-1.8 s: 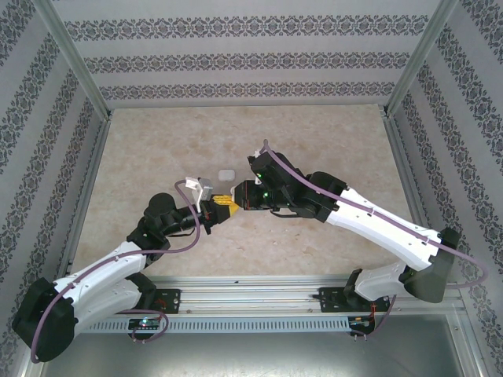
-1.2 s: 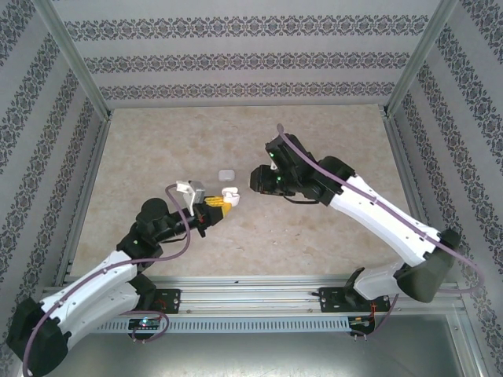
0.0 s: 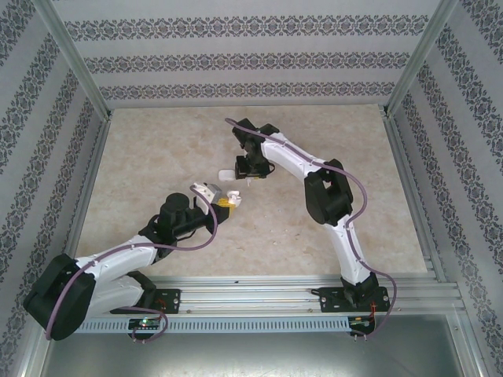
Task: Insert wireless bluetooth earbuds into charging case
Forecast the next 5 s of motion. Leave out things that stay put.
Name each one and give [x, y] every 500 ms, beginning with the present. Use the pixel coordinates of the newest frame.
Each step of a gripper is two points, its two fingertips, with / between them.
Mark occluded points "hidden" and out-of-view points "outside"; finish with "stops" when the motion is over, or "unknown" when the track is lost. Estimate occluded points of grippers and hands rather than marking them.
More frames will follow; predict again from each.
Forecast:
white earbud charging case: [233, 199] [233, 200] [230, 198] [226, 198] [225, 199] [232, 197] [246, 189] [248, 185] [247, 183] stops
white earbud: [233, 197] [232, 198] [229, 196] [226, 196] [225, 198] [231, 195] [245, 187] [247, 184] [246, 182] stops
white earbud: [248, 182] [248, 182] [249, 183] [254, 190] [256, 202] hidden hidden hidden [251, 178] stops
robot's left gripper: [232, 203]/[233, 204] [231, 204]/[232, 205] [229, 203]/[230, 204] [224, 204]/[225, 205] [223, 205]/[224, 206] [230, 206]/[231, 206] [245, 193]/[246, 193] [247, 193]/[247, 194] [246, 189]/[246, 190] stops
robot's right gripper: [240, 176]/[253, 176] [239, 178]/[251, 177] [244, 180]/[252, 179] [249, 183]/[253, 183] [253, 201]/[256, 201] [259, 186]/[261, 186] [264, 179]/[266, 179] [266, 173]/[268, 173] [252, 168]/[254, 168] [250, 170]/[252, 169] [248, 173]/[250, 173]

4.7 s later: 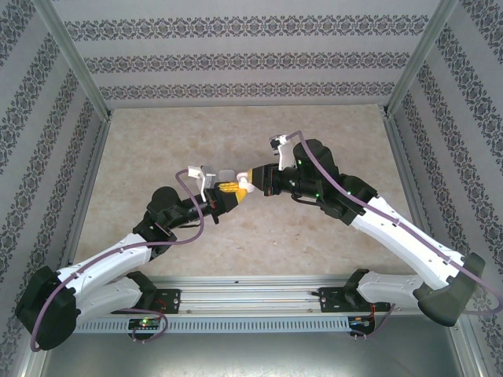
white earbud charging case: [245, 182] [245, 182] [248, 185] [249, 185] [249, 184] [249, 185] [250, 189] [251, 192] [249, 190] [248, 188] [245, 187]
white earbud: [244, 181] [244, 181] [246, 183] [247, 184] hidden hidden hidden [249, 190] hidden hidden hidden
white earbud: [248, 179] [248, 180] hidden hidden hidden hidden hidden [255, 190] hidden hidden hidden
robot's left gripper: [244, 188]/[245, 189] [244, 189]/[245, 190] [246, 190]/[247, 191] [248, 192]/[249, 192] [248, 190]/[248, 191] [247, 189]/[247, 189] [242, 189]/[243, 190] [248, 198]/[248, 199] [244, 191]/[244, 192] stops
robot's right gripper: [248, 173]/[250, 172] [248, 174]/[250, 174] [248, 178]/[250, 177] [249, 180]/[254, 179] [246, 182]/[253, 180] [245, 180]/[256, 178] [262, 167]/[273, 167] [247, 170]/[254, 172] [248, 177]/[252, 178] [251, 182]/[255, 183] [243, 175]/[249, 175]

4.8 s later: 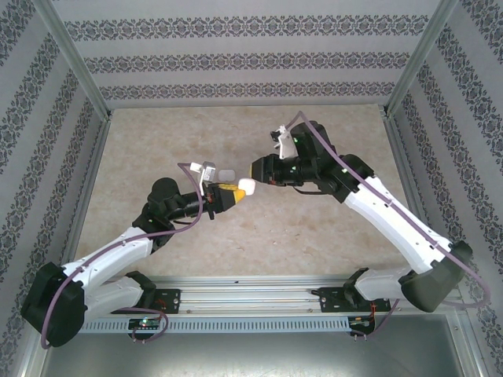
white earbud charging case: [247, 186] [242, 187] [237, 188] [226, 185] [212, 180] [204, 176] [203, 176] [202, 178] stops
robot's left gripper: [243, 191]/[243, 191] [246, 193]/[247, 193] [237, 189]/[237, 190] [209, 194]/[209, 194] [200, 179]/[201, 178] [205, 178]/[207, 177] [199, 173]/[208, 169] [197, 176]/[208, 172] [194, 177]/[205, 175] [178, 163]/[201, 165] [156, 185]/[183, 189]
robot's right gripper: [248, 172]/[253, 173] [246, 179]/[252, 179] [257, 189]/[264, 189] [291, 182]/[303, 184] [319, 175]/[337, 181] [320, 171]/[345, 179] [330, 177]/[358, 183] [334, 183]/[363, 188] [334, 184]/[363, 188] [337, 189]/[365, 193] [339, 188]/[366, 193]

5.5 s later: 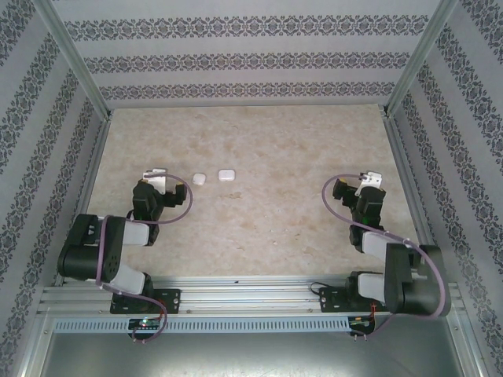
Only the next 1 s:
robot's right gripper: [344, 178]/[371, 184] [338, 168]/[364, 172] [325, 170]/[351, 170]

